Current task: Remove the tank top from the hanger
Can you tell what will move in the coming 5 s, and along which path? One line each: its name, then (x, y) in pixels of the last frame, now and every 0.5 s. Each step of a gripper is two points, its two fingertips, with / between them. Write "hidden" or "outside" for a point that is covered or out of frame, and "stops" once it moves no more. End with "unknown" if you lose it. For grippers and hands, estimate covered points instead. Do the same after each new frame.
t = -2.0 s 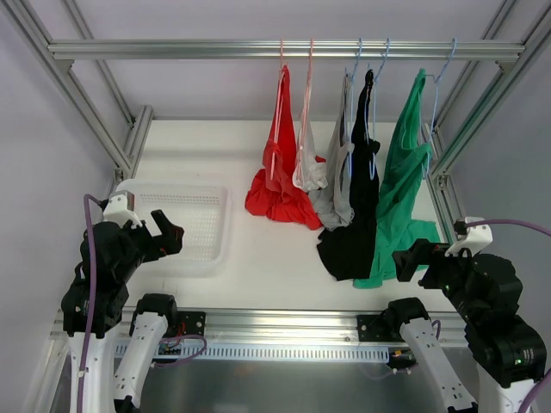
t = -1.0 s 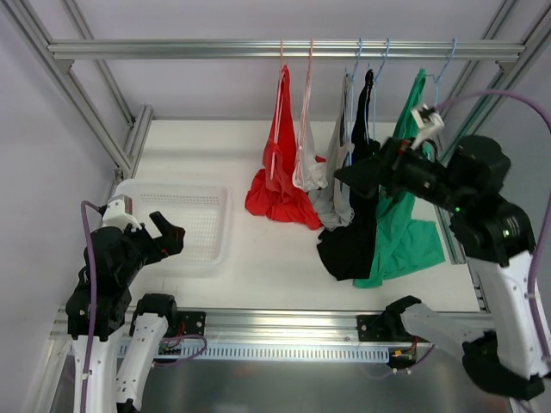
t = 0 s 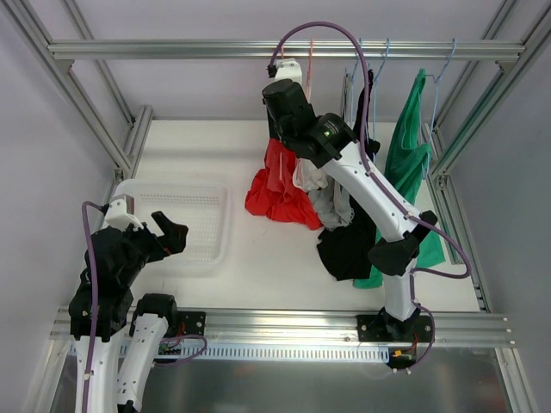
red tank top: (281, 175) (277, 170) (278, 186) (298, 206) (312, 221) (316, 229) (325, 239) (300, 238) (298, 248) stops
pink hanger: (281, 112) (278, 98) (287, 153) (326, 188) (352, 205) (357, 218) (366, 232) (287, 153) (300, 144) (293, 117) (278, 100)
robot's left gripper: (155, 233)/(185, 226) (156, 232)/(186, 225) (169, 221)/(197, 220) (240, 173)/(266, 187) (284, 169)/(308, 184) (287, 170)/(288, 170) (272, 187)/(272, 187) (279, 283)/(280, 284) (253, 248)/(271, 268) (232, 236)/(257, 251) (224, 235)/(251, 247)
robot's right gripper: (279, 120)/(282, 119) (276, 107)/(276, 107) (281, 146)/(281, 146) (345, 211)/(345, 211) (362, 230)/(362, 230) (368, 239)/(368, 239) (391, 267)/(391, 267) (298, 193)/(298, 193) (309, 174)/(309, 174) (290, 130)/(290, 130) (276, 108)/(276, 108)

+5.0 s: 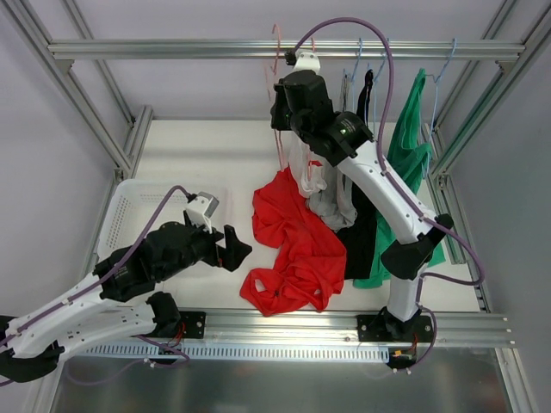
red tank top: (297, 250) (297, 250) (297, 250) (294, 251) (263, 211) (177, 189) (180, 212) (177, 223) (176, 228) stops
pink hanger: (276, 99) (270, 107) stops
white tank top: (306, 155) (307, 155) (306, 153) (306, 153) (300, 155) (284, 170) stops
robot's left gripper: (224, 235)/(251, 247) (231, 231)/(261, 242) (268, 235)/(296, 246) (302, 256)/(304, 257) (253, 192)/(254, 192) (141, 120)/(142, 119) (145, 149)/(146, 148) (139, 184)/(140, 184) (158, 203)/(189, 188) (176, 219)/(207, 220) (183, 228)/(212, 230)
robot's right gripper: (275, 110)/(275, 110) (259, 136)/(291, 134) (358, 197)/(385, 185) (344, 228)/(371, 215) (350, 234)/(376, 219) (351, 232)/(377, 217) (346, 230)/(372, 215) (341, 230)/(366, 215) (303, 145)/(334, 135) (311, 122)/(313, 121) (310, 112)/(310, 112)

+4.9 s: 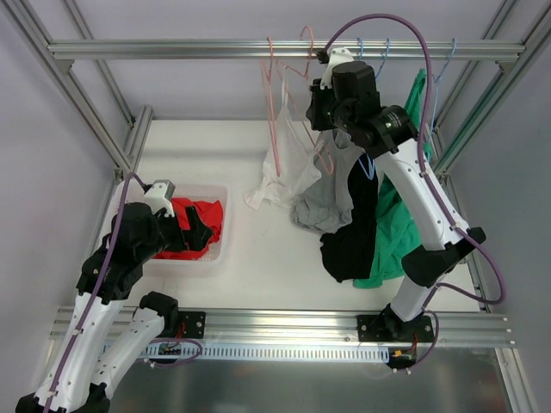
white tank top: (285, 167) (299, 172) (327, 214) (331, 232) (332, 235) (337, 252) (332, 287) (329, 287) stops
pink hanger: (307, 102) (330, 123) (366, 195) (383, 213) (386, 222) (391, 257) (370, 143) (382, 151) (322, 113) (295, 102) (298, 104)
robot's left gripper: (183, 228)/(212, 230) (201, 209)/(225, 220) (274, 155)/(297, 179) (330, 165)/(338, 173) (330, 164)/(331, 164) (302, 170)/(302, 170) (315, 262)/(315, 262) (300, 251)/(313, 271) (280, 244)/(300, 270) (269, 247)/(290, 271) (273, 251)/(294, 275)
robot's right gripper: (309, 113)/(309, 113) (332, 137)/(332, 137) (379, 217)/(379, 217) (396, 238)/(396, 238) (398, 242)/(398, 242) (411, 289)/(411, 289) (359, 174)/(359, 174) (387, 179)/(387, 179) (315, 130)/(315, 130) (294, 116)/(294, 116) (302, 119)/(302, 119)

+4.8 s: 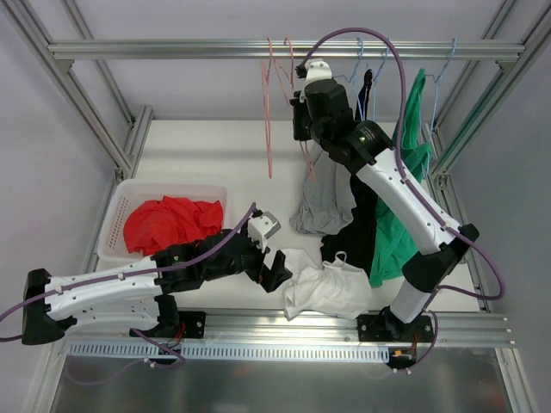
white tank top: (326, 286) (326, 286) (326, 286) (326, 286) (326, 286) (308, 277) (246, 231) (205, 217) (201, 230) stops
pink hanger: (296, 106) (300, 102) (297, 100) (289, 104) (286, 108) stops
blue hanger: (353, 111) (353, 111) (353, 111) (353, 111) (353, 111) (353, 111) (353, 111) (353, 111) (353, 111) (348, 111) (336, 106)
robot's left gripper: (271, 250)/(292, 273) (274, 253)/(295, 276) (274, 253)/(295, 277) (274, 255)/(296, 278) (301, 271)/(322, 295) (323, 287)/(324, 287) (244, 212)/(245, 212) (188, 204)/(189, 204) (184, 222)/(214, 210) (189, 224)/(218, 222) (191, 230)/(220, 230)
robot's right gripper: (296, 120)/(296, 120) (301, 118)/(301, 118) (297, 105)/(297, 105) (281, 125)/(295, 124) (335, 165)/(369, 156) (370, 212)/(402, 198) (373, 216)/(405, 202) (364, 212)/(396, 198) (355, 147)/(393, 140) (349, 115)/(361, 112) (334, 113)/(334, 113)

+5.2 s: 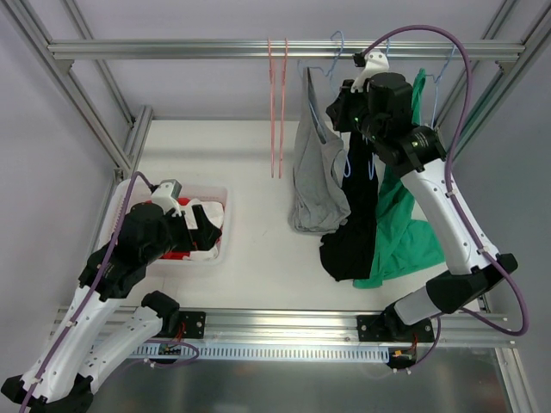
grey tank top: (318, 170) (319, 171) (337, 214) (349, 240) (350, 243) (346, 248) (335, 264) (322, 265) stops
blue hanger: (328, 102) (336, 110) (362, 188) (388, 223) (391, 229) (402, 261) (399, 203) (400, 153) (343, 126) (311, 103) (302, 105)
robot's left gripper: (191, 230)/(220, 230) (211, 227)/(233, 237) (248, 179)/(269, 198) (332, 168)/(351, 184) (336, 170)/(337, 170) (302, 169)/(303, 170) (323, 262)/(323, 262) (292, 279)/(298, 291) (277, 260)/(293, 287) (270, 263)/(288, 288) (276, 264)/(298, 284)
robot's right gripper: (329, 109)/(329, 109) (338, 119)/(338, 119) (373, 203)/(373, 203) (397, 238)/(397, 238) (402, 243)/(402, 243) (419, 297)/(419, 297) (370, 187)/(370, 187) (394, 181)/(394, 181) (340, 149)/(340, 149) (305, 112)/(305, 112) (296, 131)/(325, 126)

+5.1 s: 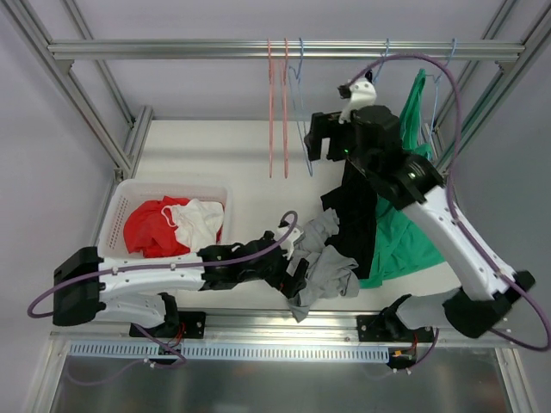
grey tank top: (320, 266) (308, 259) (279, 243) (204, 206) (159, 206) (161, 234) stops
blue hanger: (374, 108) (374, 108) (374, 108) (374, 108) (374, 108) (374, 108) (374, 108) (374, 108) (369, 105) (375, 106) (383, 156)
robot's left gripper: (283, 263)/(306, 284) (317, 267)/(323, 272) (278, 236)/(279, 236) (193, 190)/(195, 190) (133, 183)/(134, 182) (151, 236)/(152, 235) (131, 215)/(150, 189) (171, 203)/(198, 197) (187, 217)/(211, 216) (215, 217)/(233, 230) (236, 188)/(251, 208)
robot's right gripper: (306, 138)/(339, 132) (369, 198)/(402, 186) (383, 213)/(416, 199) (386, 215)/(418, 201) (377, 214)/(408, 198) (353, 206)/(384, 191) (358, 157)/(395, 149) (358, 113)/(382, 110) (366, 112)/(366, 112) (369, 105)/(369, 105) (383, 160)/(383, 160)

